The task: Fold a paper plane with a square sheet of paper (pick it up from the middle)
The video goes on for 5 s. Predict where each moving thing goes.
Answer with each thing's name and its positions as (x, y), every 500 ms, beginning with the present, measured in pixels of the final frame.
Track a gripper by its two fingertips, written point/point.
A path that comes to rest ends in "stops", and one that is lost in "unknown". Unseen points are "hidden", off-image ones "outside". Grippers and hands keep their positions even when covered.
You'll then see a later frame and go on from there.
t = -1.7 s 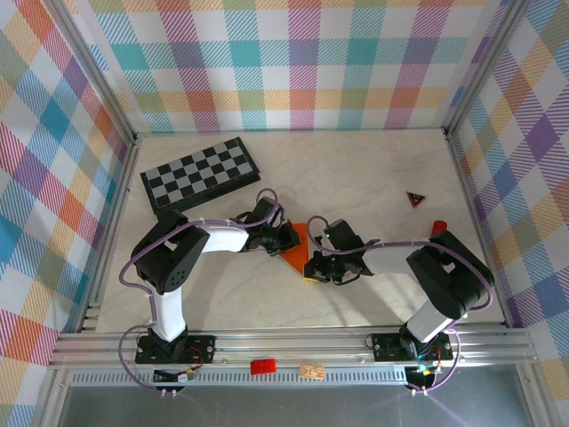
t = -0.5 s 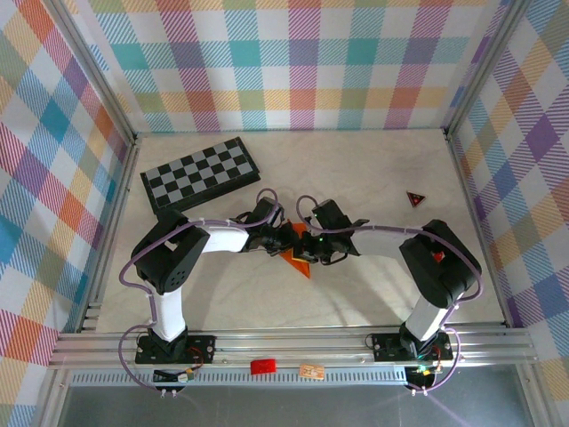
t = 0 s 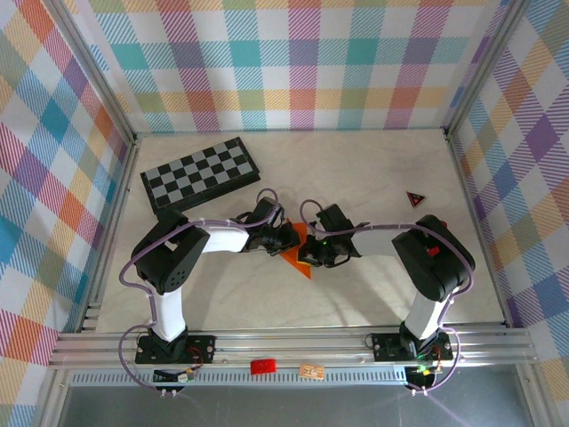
robot's left gripper: (298, 244)/(299, 243) (297, 240)/(300, 239) (299, 246)/(300, 245) (297, 250)/(298, 250) (290, 241)/(291, 241) (281, 230)/(283, 229) (298, 233)/(300, 232) (291, 232)/(292, 232) (281, 218)/(283, 217) (299, 245)/(300, 245) (299, 246)/(300, 245)

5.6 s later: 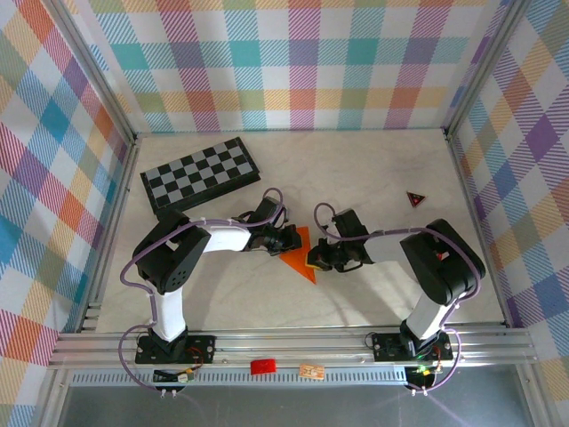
robot's left gripper: (299, 246)/(300, 245) (299, 245)/(300, 245) (300, 245)/(301, 245) (300, 245)/(301, 245) (300, 245)/(301, 245) (300, 246)/(301, 245) (300, 245)/(301, 245) (300, 245)/(302, 244) (304, 255)/(305, 255) stops
robot's right gripper: (307, 264)/(307, 264) (301, 259)/(301, 259) (311, 278)/(312, 278) (306, 266)/(306, 266) (310, 279)/(311, 279) (313, 277)/(314, 278) (306, 265)/(306, 265) stops

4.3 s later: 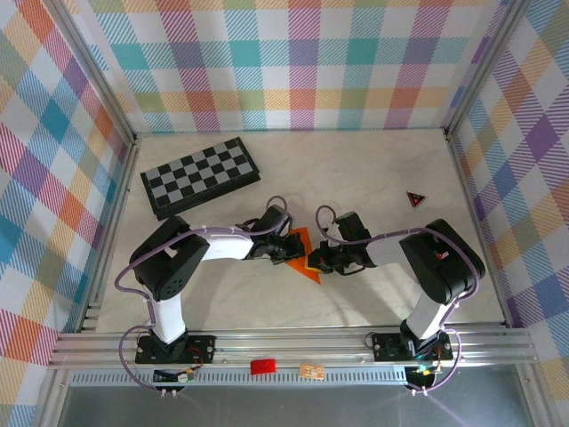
robot's left gripper: (303, 254)/(304, 254) (305, 256)/(306, 256) (302, 256)/(303, 256) (295, 242)/(295, 242) (294, 231)/(294, 230) (299, 237)/(299, 237) (281, 221)/(281, 221) (294, 221)/(294, 221) (301, 237)/(302, 236) (299, 242)/(300, 242) (299, 242)/(300, 242)
robot's right gripper: (307, 268)/(307, 268) (307, 267)/(307, 268) (307, 268)/(307, 268) (306, 268)/(307, 268) (307, 268)/(307, 268) (307, 268)/(307, 268) (307, 268)/(307, 268) (308, 267)/(311, 267) (317, 271)/(323, 274) (318, 283)/(326, 289) (315, 278)/(322, 283)

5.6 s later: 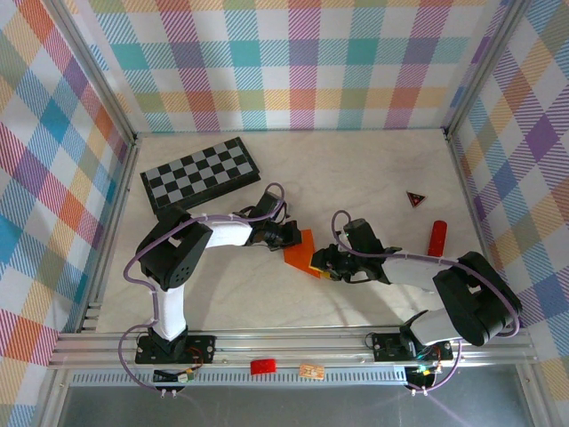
orange folded paper: (302, 253) (306, 248) (312, 240) (319, 233) (315, 241) (308, 247) (309, 248) (312, 250) (314, 256) stops
robot's left gripper: (300, 242)/(300, 242) (299, 242)/(300, 242) (279, 220)/(285, 218) (258, 224)/(263, 222) (252, 226)/(258, 223) (253, 227)/(259, 224) (260, 230)/(265, 227) (268, 232)/(271, 230) (287, 234)/(289, 233) (303, 240)/(304, 240) (303, 246)/(303, 245)
robot's right gripper: (310, 265)/(316, 270) (314, 267)/(315, 267) (333, 253)/(333, 253) (338, 250)/(338, 250) (320, 266)/(323, 264) (306, 261)/(316, 258) (309, 266)/(311, 267) (308, 270)/(309, 270) (328, 239)/(332, 241) (332, 252)/(340, 257) (324, 256)/(335, 264)

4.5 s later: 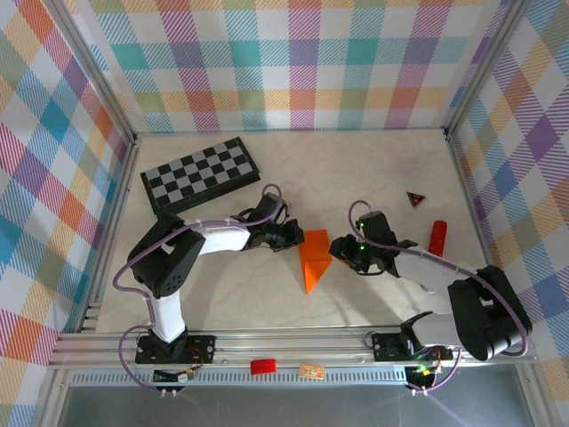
robot's left gripper: (303, 240)/(304, 240) (303, 246)/(303, 245) (303, 245)/(304, 245) (303, 245)/(303, 245) (300, 244)/(305, 242) (306, 247)/(308, 247) (309, 255)/(310, 255) (310, 255)/(310, 255) (310, 255)/(310, 254) (298, 250)/(303, 249) (309, 262)/(319, 266)
robot's right gripper: (332, 252)/(340, 257) (324, 256)/(335, 264) (319, 245)/(326, 251) (320, 246)/(325, 250) (321, 247)/(322, 248) (329, 252)/(330, 253) (327, 250)/(329, 254) (320, 243)/(324, 247) (323, 247)/(325, 249) stops

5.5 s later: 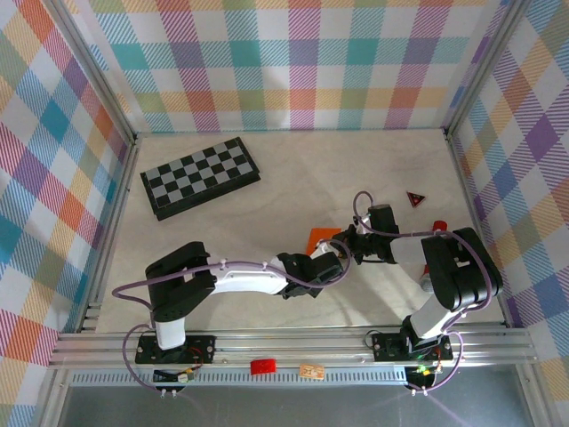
robot's left gripper: (308, 267)/(317, 275) (308, 266)/(314, 272) (307, 264)/(311, 269) (307, 264)/(311, 268) (308, 264)/(311, 267) (310, 266)/(310, 266) (306, 270)/(306, 270) (310, 268)/(310, 268) (315, 271)/(315, 271) (321, 274)/(321, 274) (322, 271)/(322, 272)
robot's right gripper: (328, 246)/(328, 246) (328, 246)/(328, 246) (328, 246)/(328, 246) (328, 246)/(328, 246) (327, 245)/(328, 246) (329, 244)/(331, 247) (345, 235)/(354, 242) (348, 240)/(357, 247) (349, 244)/(356, 249) (348, 247)/(352, 249) (339, 256)/(341, 258)

